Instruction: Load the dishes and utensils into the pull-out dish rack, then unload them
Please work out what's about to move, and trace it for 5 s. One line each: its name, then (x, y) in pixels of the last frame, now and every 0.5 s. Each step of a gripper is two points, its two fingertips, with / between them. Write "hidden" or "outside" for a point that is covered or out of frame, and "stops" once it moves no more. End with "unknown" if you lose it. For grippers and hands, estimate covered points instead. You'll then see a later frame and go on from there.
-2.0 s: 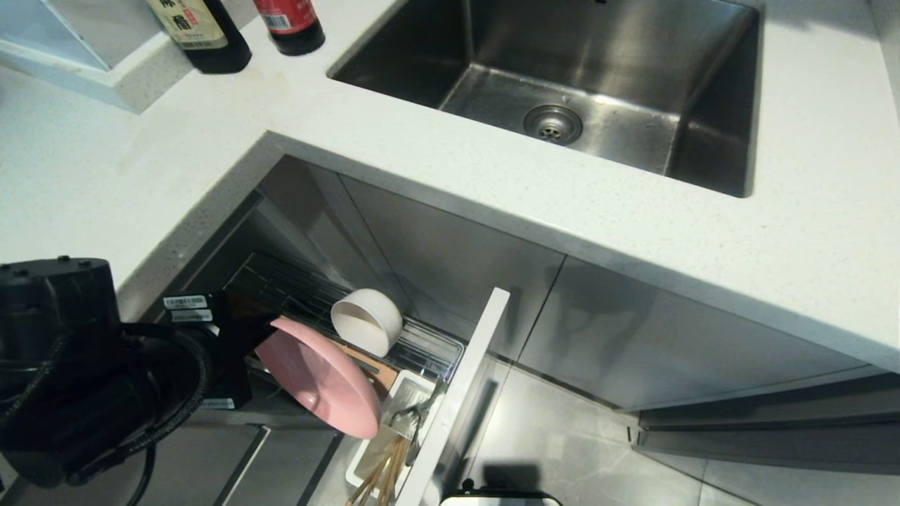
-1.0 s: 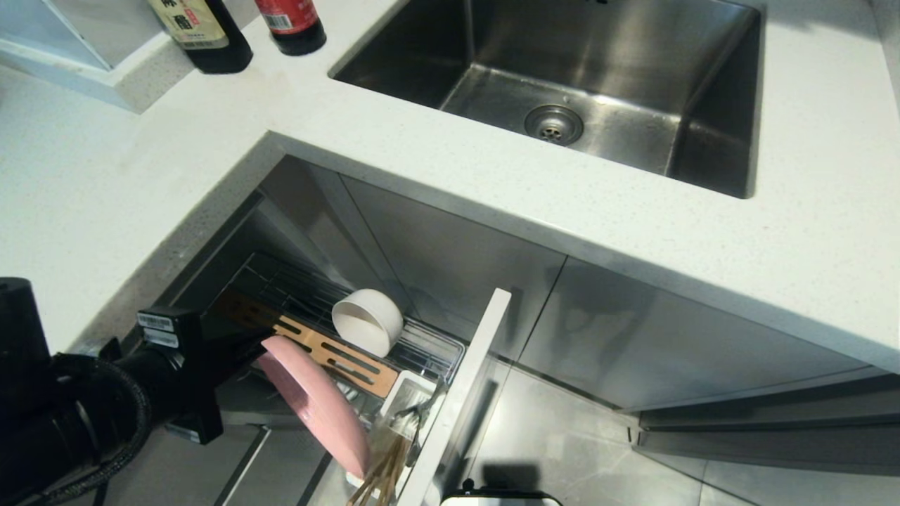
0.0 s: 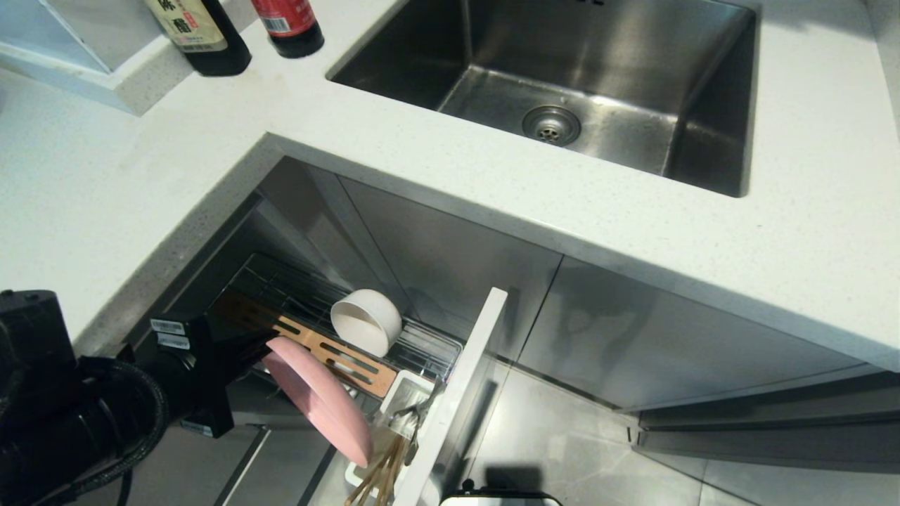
pink plate: (316, 401) (313, 409) (310, 418) (309, 407) (308, 394) (314, 385) (315, 389) (318, 393) (319, 403) (321, 392) (321, 365)
robot's left gripper: (260, 340)/(259, 338) (274, 351)/(274, 349) (280, 356)/(280, 355) (277, 344)/(277, 343) (268, 331)/(268, 330) (260, 321)/(259, 319) (258, 320)/(257, 318) (264, 332)/(264, 331) (273, 341)/(272, 340) (274, 327)/(274, 326) (279, 305)/(279, 304)

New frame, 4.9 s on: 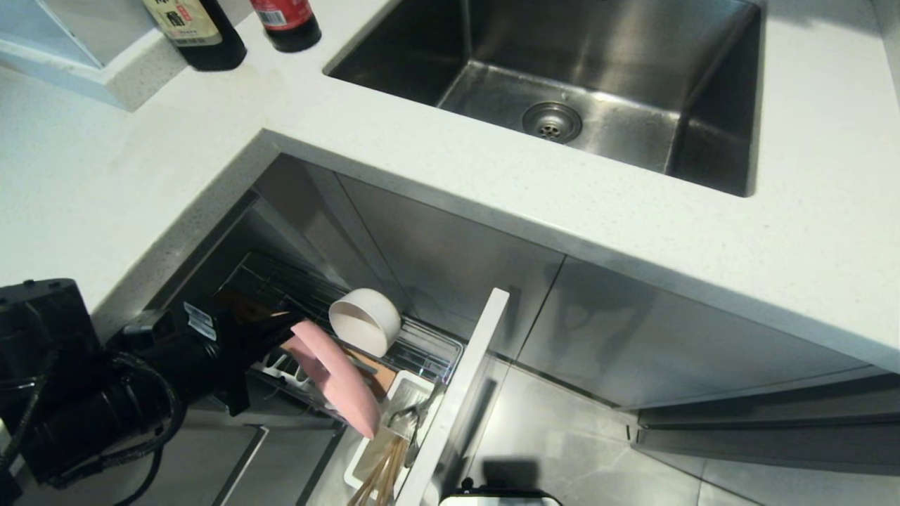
pink plate: (328, 374) (306, 343) (311, 327) (283, 312) (242, 321) (193, 342) (176, 350) (202, 346) (247, 344) (274, 344) (290, 353)
robot's left gripper: (278, 306)/(278, 305) (265, 276)/(265, 275) (264, 278)/(264, 277) (253, 257)/(253, 256) (183, 234)/(183, 233) (144, 269)/(144, 267) (132, 316)/(133, 315) (141, 268)/(140, 266) (206, 280)/(206, 279) (253, 281)/(253, 280) (278, 300)/(278, 299)

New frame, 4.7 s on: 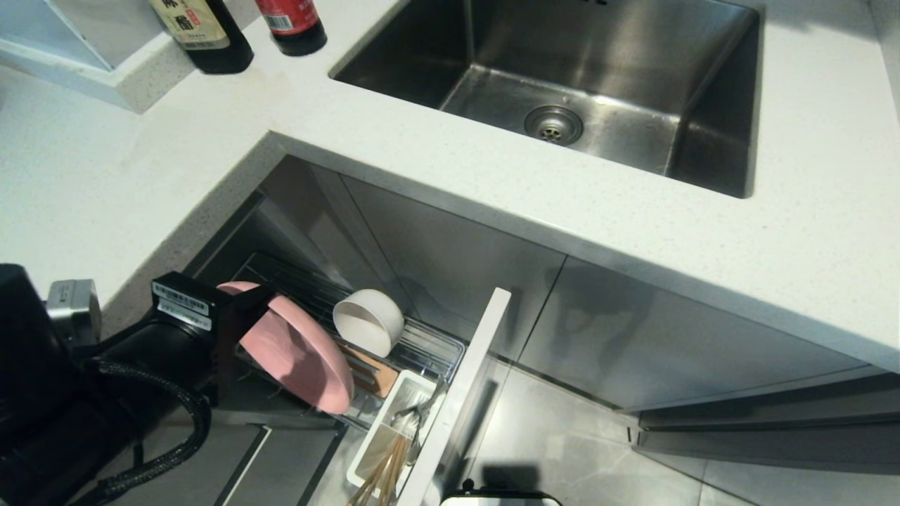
pink plate: (285, 347) (294, 359) (303, 366) (316, 369) (326, 373) (326, 370) (325, 367) (324, 365) (324, 365) (326, 370) (329, 377)
robot's left gripper: (268, 287)/(268, 286) (283, 309)/(284, 308) (283, 309)/(283, 308) (299, 320)/(299, 318) (306, 318)/(306, 317) (306, 321)/(306, 320) (305, 317)/(305, 316) (300, 314)/(299, 313) (299, 313)/(299, 312) (301, 319)/(300, 318) (304, 330)/(304, 329)

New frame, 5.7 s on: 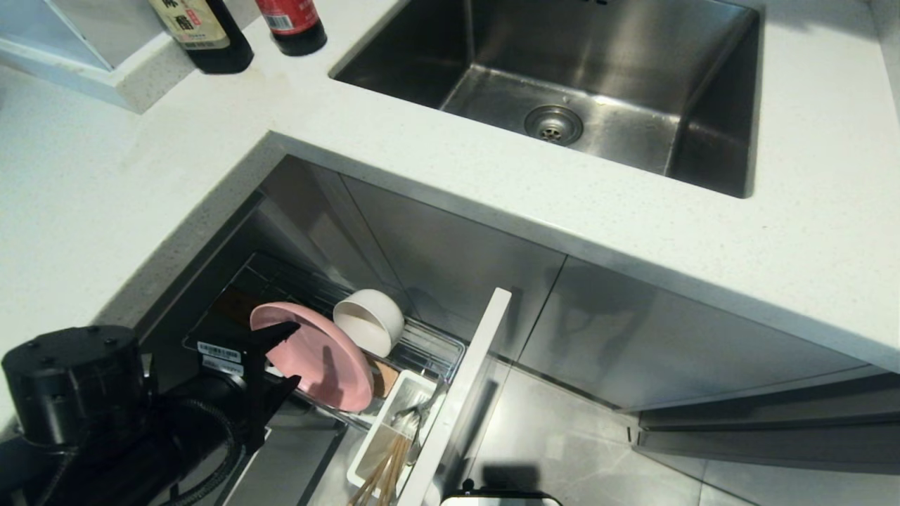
robot's left gripper: (296, 371)/(298, 324) (272, 389)/(282, 320) (245, 435)/(276, 359) (216, 395)/(225, 385) (91, 307)/(92, 306) outside outside outside outside outside outside

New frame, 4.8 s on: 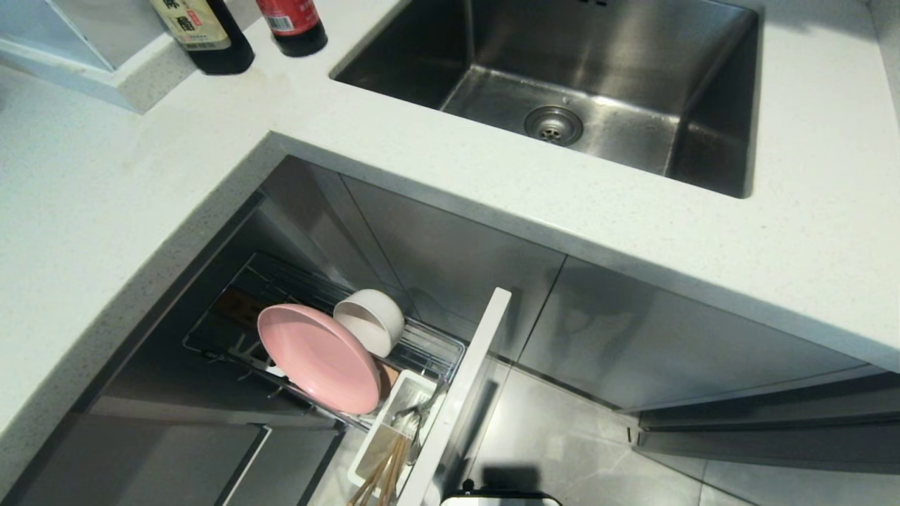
pink plate: (319, 358) (319, 358) (319, 358) (319, 358) (319, 358) (324, 340) (333, 302) (339, 278) stops

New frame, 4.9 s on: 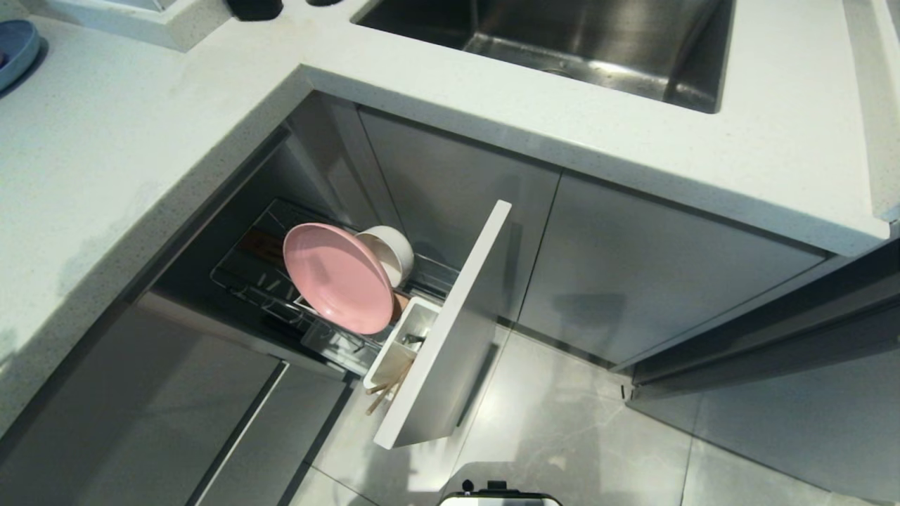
robot's left gripper: outside outside (171, 296)/(173, 295) (242, 352)/(290, 319) (282, 342)/(347, 299) (308, 320)/(371, 274) (315, 303)/(376, 257) (317, 288)/(374, 243) (320, 289)/(377, 244) (321, 286)/(374, 244) (346, 265)/(347, 263)

